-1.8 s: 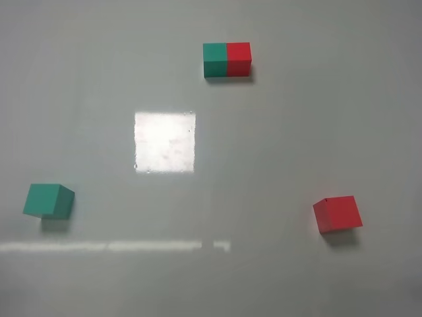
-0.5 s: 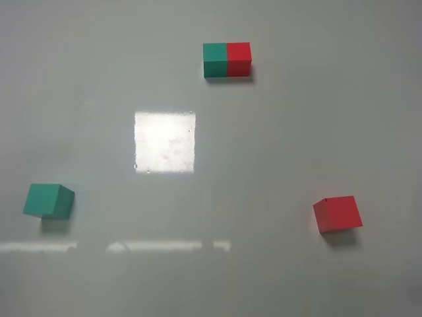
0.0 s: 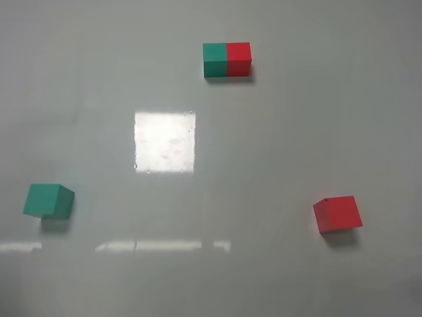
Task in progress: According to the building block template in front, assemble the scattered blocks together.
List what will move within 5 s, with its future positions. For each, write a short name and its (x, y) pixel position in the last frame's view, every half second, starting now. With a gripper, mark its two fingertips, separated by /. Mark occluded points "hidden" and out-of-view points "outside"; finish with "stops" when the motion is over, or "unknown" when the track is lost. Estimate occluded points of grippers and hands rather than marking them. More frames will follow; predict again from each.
left gripper: outside outside outside outside (36, 138)/(62, 137) (9, 176)/(46, 182) (6, 191)/(44, 196) (16, 198)/(59, 198) (23, 199)/(66, 198) (30, 201)/(75, 202) (31, 204)/(76, 205)

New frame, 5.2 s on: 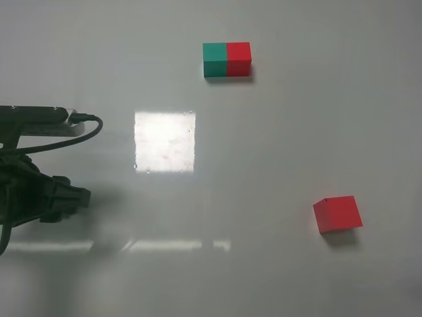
green cube: (49, 201) (48, 195) (44, 161) (39, 128) (57, 114) (85, 115) (109, 120) (138, 123) (158, 132) (162, 137) (159, 142)
left gripper: (32, 206)/(75, 207) (34, 198)/(69, 202) (34, 156)/(59, 174) (34, 114)/(49, 146) (58, 100)/(63, 135) (91, 101)/(85, 135) (116, 107)/(108, 139) (143, 110)/(138, 142) (161, 120)/(160, 150) (163, 125)/(163, 155) (160, 129)/(162, 158)

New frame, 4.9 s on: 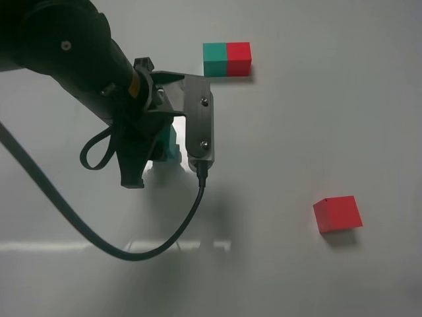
left gripper: (160, 128)/(162, 157) (161, 132)/(162, 161) (162, 131)/(163, 160) (163, 121)/(163, 165) (157, 105)/(156, 152) (145, 73)/(154, 118) (121, 59)/(134, 76) (78, 36)/(91, 28) outside outside outside

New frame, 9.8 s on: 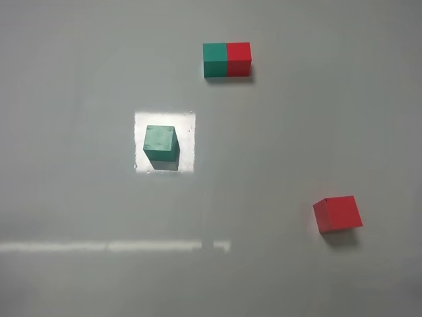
right gripper: outside outside outside outside outside (404, 124)/(407, 180) (364, 146)/(374, 211) (344, 165)/(359, 235) (335, 168)/(350, 236) (334, 181)/(349, 246) (330, 185)/(344, 248)

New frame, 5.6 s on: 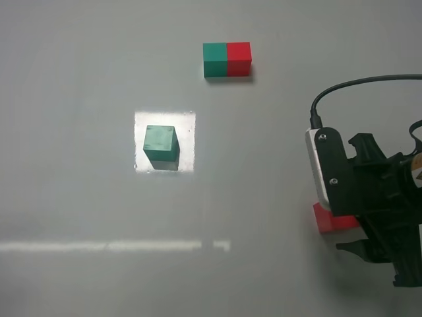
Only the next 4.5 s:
red cube: (338, 214) (338, 214) (338, 215) (350, 206) (346, 173) (326, 134) (277, 127) (231, 121) (207, 125) (197, 137)
right gripper: (325, 186)/(337, 246) (322, 186)/(333, 244) (324, 196)/(331, 240) (338, 193)/(343, 226) (336, 159)/(338, 194) (318, 121)/(317, 158) (271, 114)/(270, 150) (227, 109)/(226, 143) (204, 114)/(202, 146) (194, 125)/(192, 156)

